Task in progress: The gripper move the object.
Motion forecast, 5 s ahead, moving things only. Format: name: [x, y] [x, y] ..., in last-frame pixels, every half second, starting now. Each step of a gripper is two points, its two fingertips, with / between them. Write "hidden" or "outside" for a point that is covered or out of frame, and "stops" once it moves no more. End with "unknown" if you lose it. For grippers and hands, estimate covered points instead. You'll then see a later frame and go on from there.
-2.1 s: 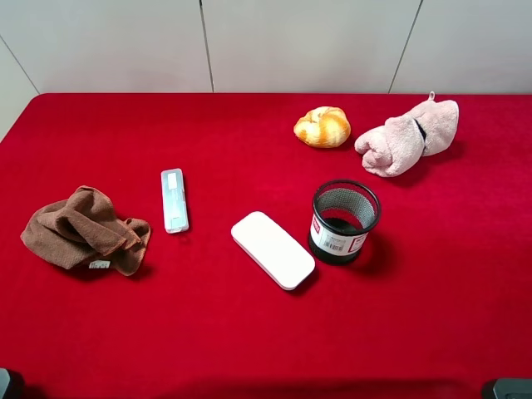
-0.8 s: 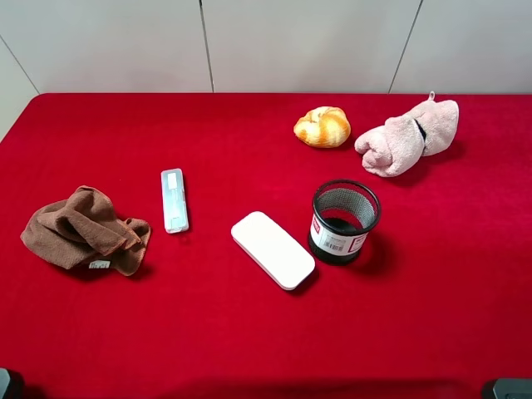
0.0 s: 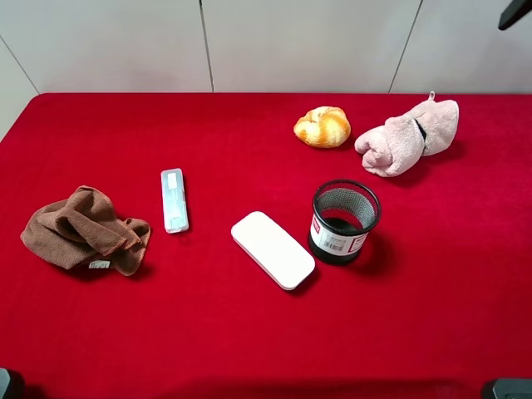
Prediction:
rolled pink towel with black band: [408, 138] [408, 138] [408, 138] [408, 138] [407, 140] [408, 143] [409, 140] [411, 134] [414, 125] [416, 107] [412, 84]
black two-finger gripper: [500, 28]/[530, 46] [465, 39]/[530, 62] [411, 76]/[475, 99] [396, 106]/[452, 130] [384, 126]/[435, 149] [388, 131]/[432, 156] [395, 128]/[431, 149] [403, 124]/[429, 139] [410, 117]/[428, 126] [413, 95]/[434, 104] [410, 69]/[433, 78]

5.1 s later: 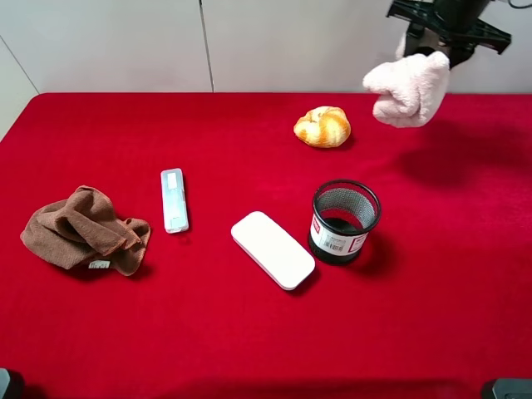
rolled pink towel with black band: [411, 80] [365, 67] [320, 76] [296, 85] [264, 107] [241, 129] [230, 139] [220, 149] [214, 156] stops
black two-finger gripper: [409, 65]/[433, 74] [358, 53]/[383, 59] [306, 61]/[333, 63] [278, 72]/[305, 70] [243, 95]/[270, 90] [220, 119]/[244, 112] [211, 131]/[233, 125] [203, 143]/[224, 137] [199, 152]/[218, 145] [196, 157]/[222, 147] [187, 159]/[228, 145]

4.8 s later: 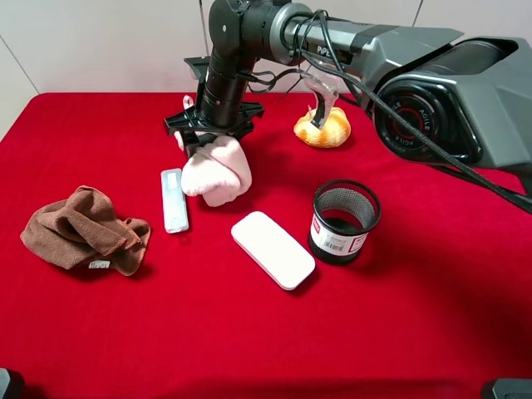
black two-finger gripper: [190, 159]/[226, 145] [183, 160]/[231, 145] [179, 135]/[233, 120] [172, 103]/[231, 90] [187, 99]/[250, 82] [222, 93]/[290, 72] [293, 120]/[362, 86] [384, 144]/[445, 104] outside outside outside

